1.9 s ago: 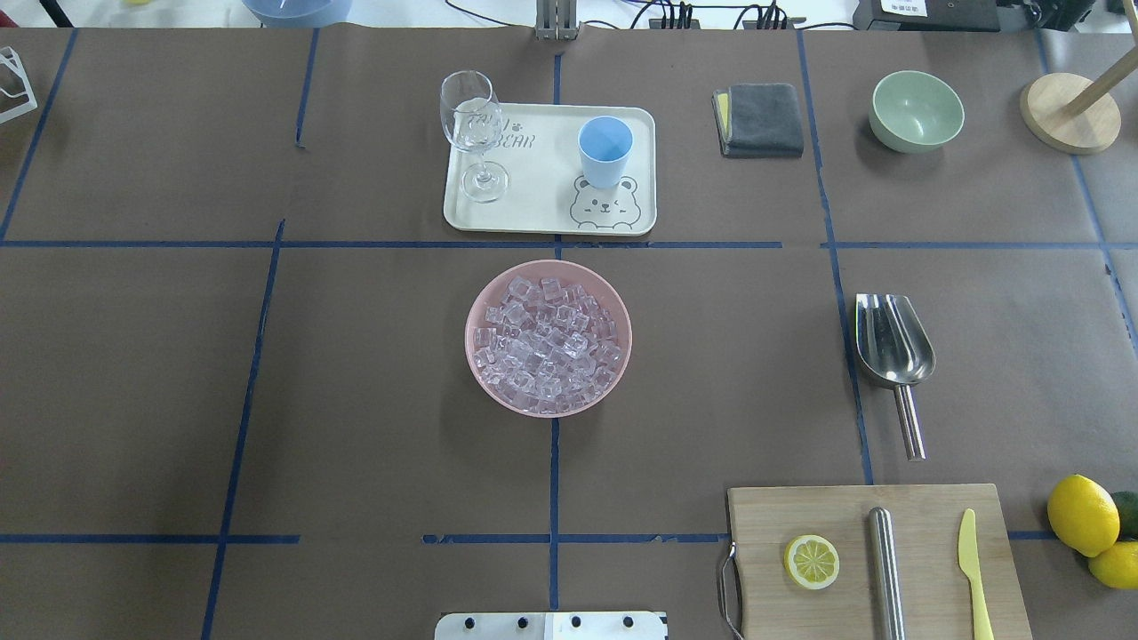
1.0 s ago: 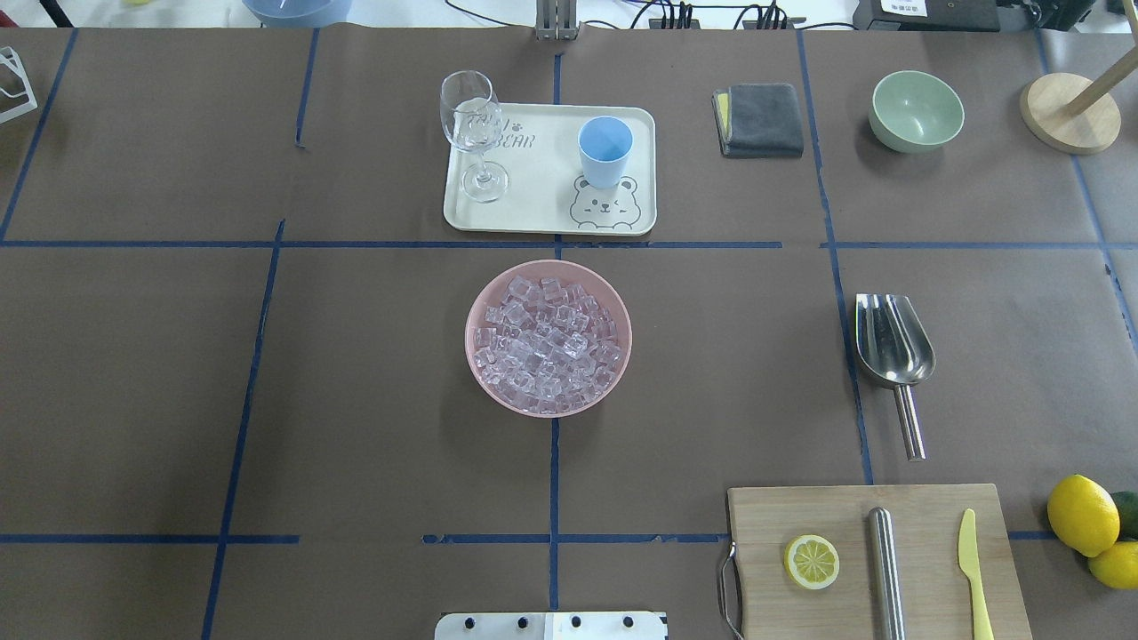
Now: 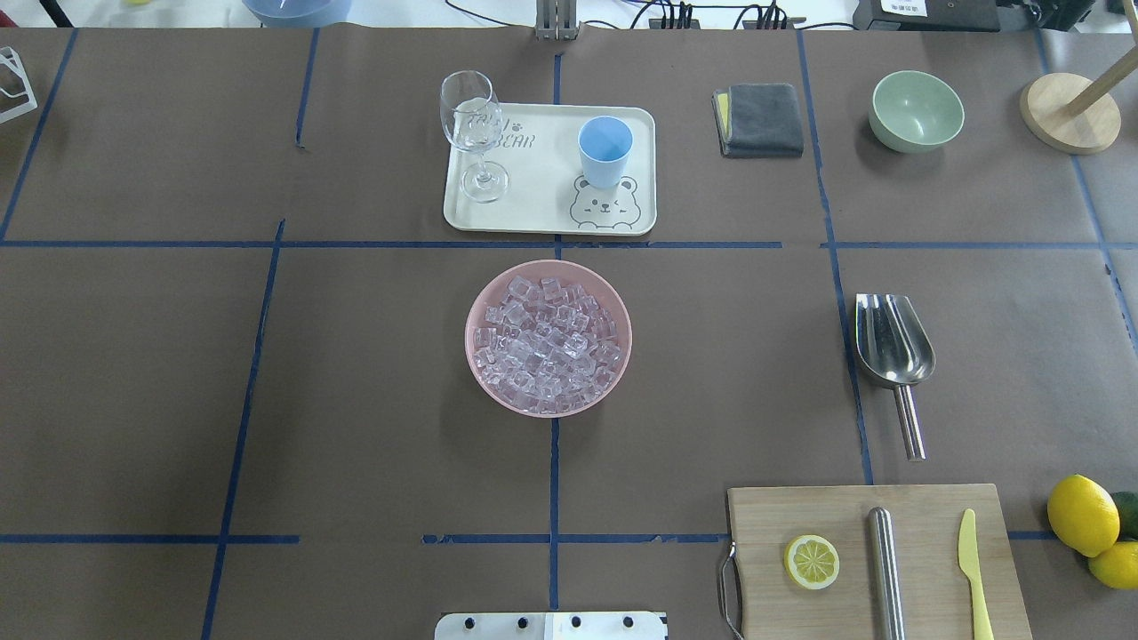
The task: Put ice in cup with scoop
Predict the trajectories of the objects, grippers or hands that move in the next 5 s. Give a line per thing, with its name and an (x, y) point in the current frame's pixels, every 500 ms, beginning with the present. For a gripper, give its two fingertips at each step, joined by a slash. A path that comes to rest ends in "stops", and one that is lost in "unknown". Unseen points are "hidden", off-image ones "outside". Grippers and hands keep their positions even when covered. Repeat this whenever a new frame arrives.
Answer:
robot's left gripper: outside outside outside outside/(9, 145) (171, 170)/(191, 230) (321, 264)/(323, 327) (423, 322)/(419, 386) (458, 329)/(456, 392) stops
robot's right gripper: outside outside outside outside outside outside outside (1129, 296)/outside (1047, 345)/(1120, 347) (931, 406)/(1005, 412) (876, 419)/(940, 423)

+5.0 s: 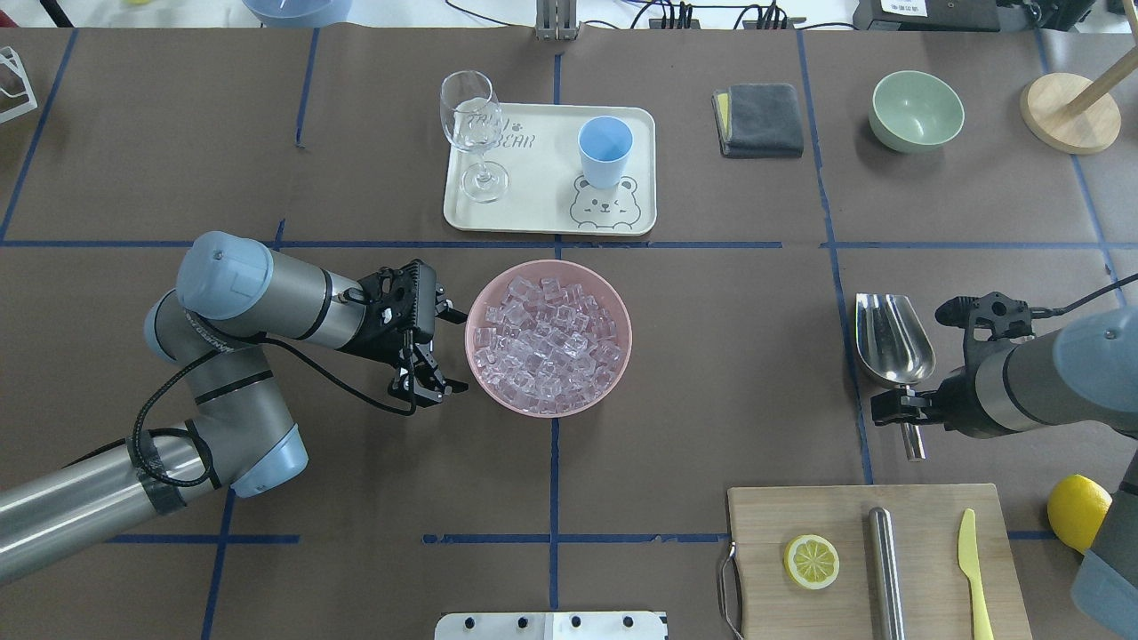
metal ice scoop: (896, 361) (896, 361) (895, 360) (887, 362) (854, 351) (814, 340) (774, 334) (730, 329) (663, 330) (608, 331) hidden
robot's right gripper: (878, 419)/(942, 423) (873, 432)/(927, 434) (895, 437)/(911, 438) (888, 438)/(903, 439) (879, 433)/(893, 428) (891, 415)/(900, 403) (864, 386)/(872, 371) (820, 380)/(829, 363) (791, 389)/(801, 372) (735, 384)/(747, 367) (716, 398)/(728, 381)

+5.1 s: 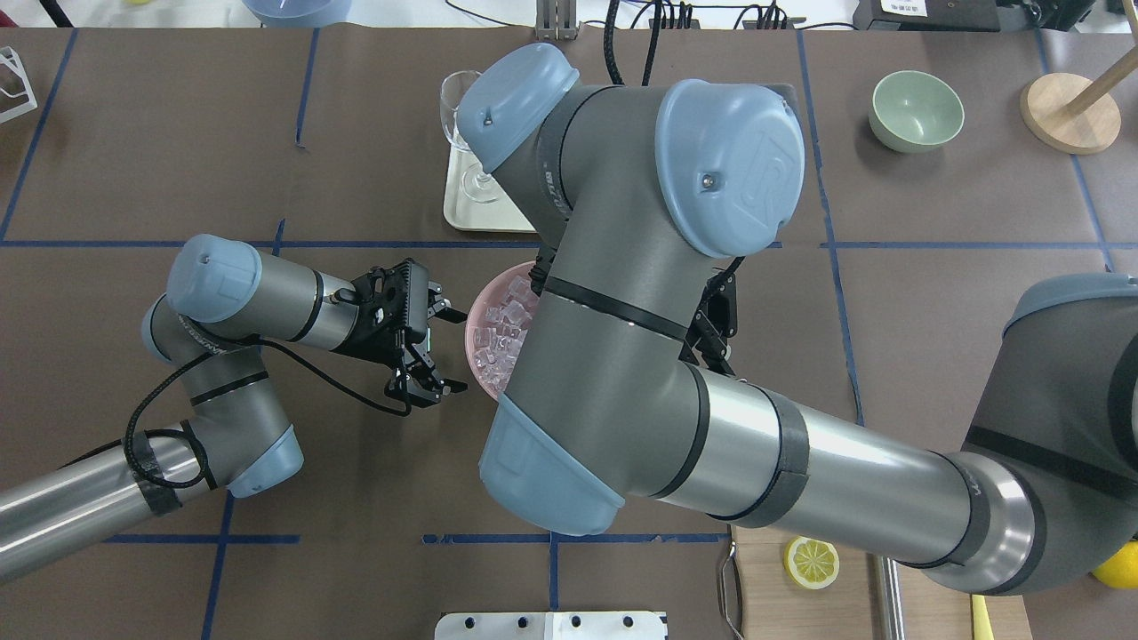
metal ice scoop: hidden (626, 345) (614, 343) (609, 344) (601, 346) (591, 348) (580, 350) (572, 350) (568, 353) (565, 357) (562, 362)
clear ice cube: (512, 309) hidden hidden hidden hidden hidden hidden hidden hidden hidden (480, 292)
robot's right gripper: (713, 400)/(725, 383) (698, 393)/(710, 376) (683, 382)/(694, 364) (676, 383)/(687, 366) (683, 388)/(694, 370) (680, 398)/(689, 380) (657, 391)/(666, 373) (641, 386)/(650, 369) (644, 389)/(652, 373) (664, 398)/(672, 382) (654, 404)/(662, 389)

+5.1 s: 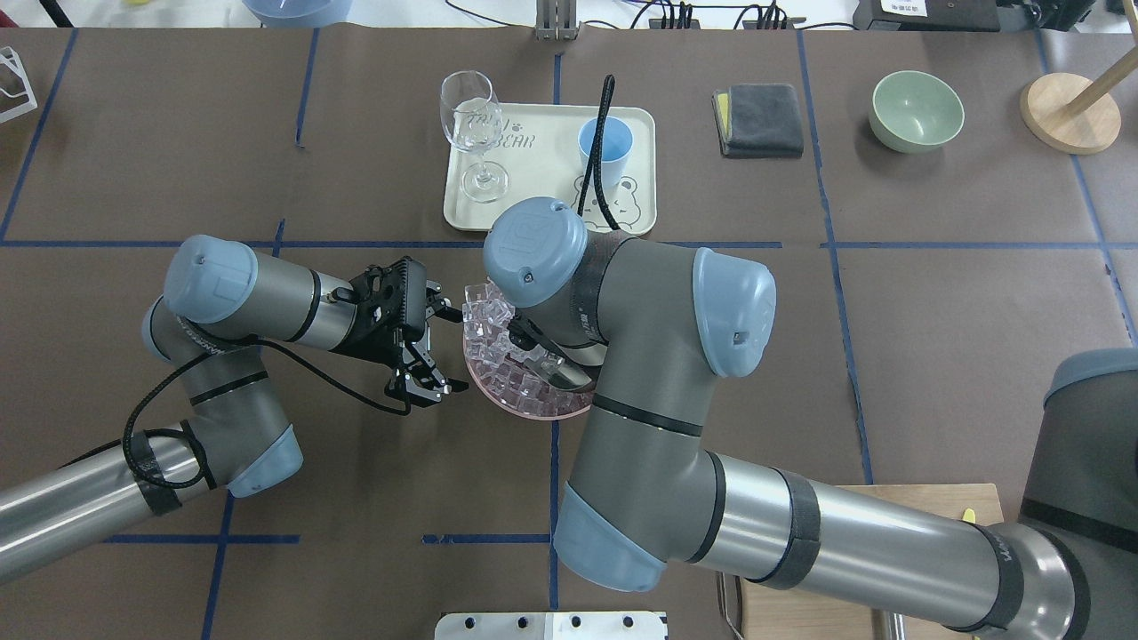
metal ice scoop: (562, 363) (565, 368) (573, 369) (577, 366) (581, 357) (587, 342) (607, 304) (659, 254) (674, 199) (661, 168) (651, 157)
clump of clear ice cubes: (512, 338) (514, 343) (521, 342) (525, 336) (534, 323) (547, 308) (570, 267) (622, 215) (644, 165) (639, 138) (630, 141)
clear ice cube: (480, 292) (488, 261) stops
robot's right gripper: (651, 405)/(659, 390) (646, 407)/(655, 392) (657, 410)/(665, 395) (652, 406)/(661, 392) (656, 404)/(665, 390) (659, 396)/(669, 382) (673, 372)/(685, 359) (707, 333)/(722, 323) (709, 279)/(726, 272) (692, 241)/(709, 235) (687, 234)/(703, 227)

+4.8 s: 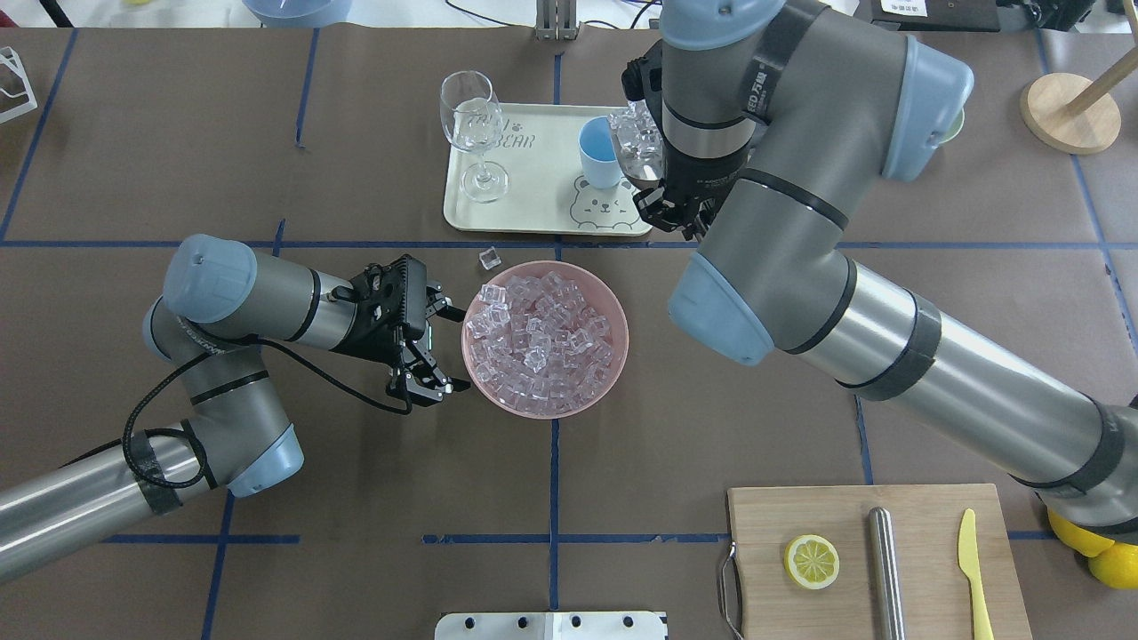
metal ice scoop: (653, 158) (649, 154) (647, 149) hidden hidden hidden hidden (740, 130) (807, 156) (895, 202) (932, 256)
clump of clear ice cubes: (633, 137) (625, 147) (621, 155) hidden hidden hidden hidden (606, 148) stops
robot's right gripper: (687, 235)/(703, 228) (693, 232)/(708, 223) (702, 227)/(717, 216) (704, 207)/(718, 194) (707, 176)/(721, 163) (708, 172)/(721, 159) (709, 168)/(723, 155) (737, 148)/(754, 140) (843, 216)/(862, 212) (924, 275)/(945, 273) (953, 333)/(972, 332)

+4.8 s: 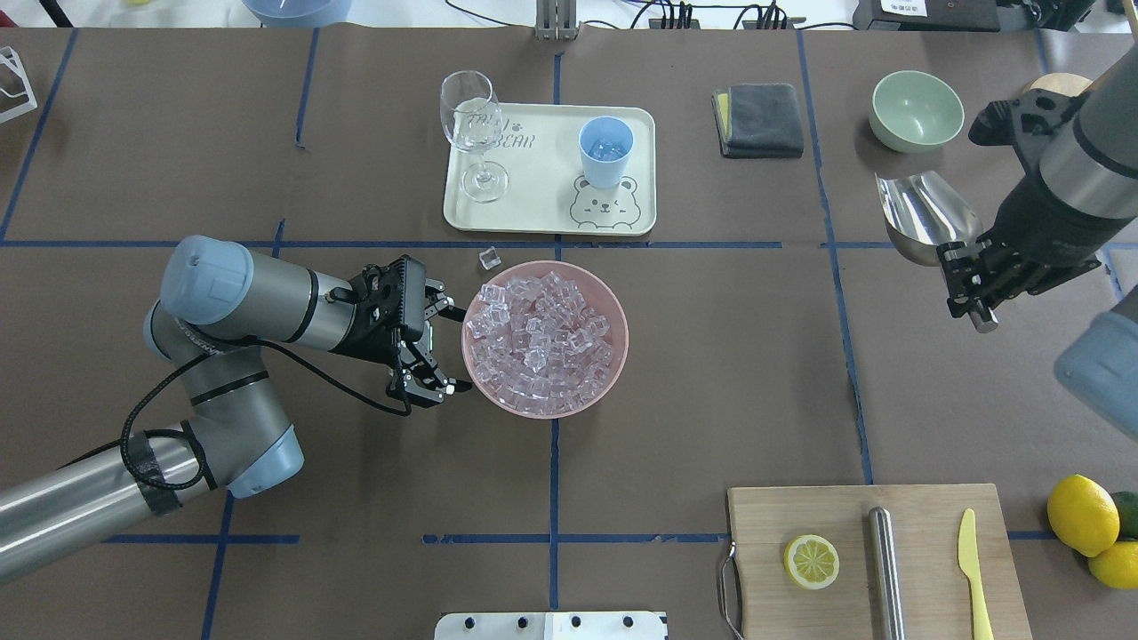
metal ice scoop: (934, 236) (930, 293) (921, 320) (910, 343) (901, 363) stops
robot's left gripper: (468, 324)/(467, 389) (468, 324)/(468, 389) (468, 325)/(467, 389) (468, 325)/(468, 390) (469, 325)/(468, 390) (469, 325)/(468, 390) (468, 325)/(468, 389) (463, 319)/(463, 384) (431, 287)/(434, 350) (333, 223)/(342, 282) (156, 141)/(172, 201)
robot's right gripper: (951, 311)/(970, 310) (945, 372)/(962, 372) (914, 411)/(930, 411) (905, 431)/(922, 431) (904, 438)/(920, 439) (896, 441)/(918, 442) (867, 427)/(934, 429) (937, 336)/(1012, 333) outside outside outside

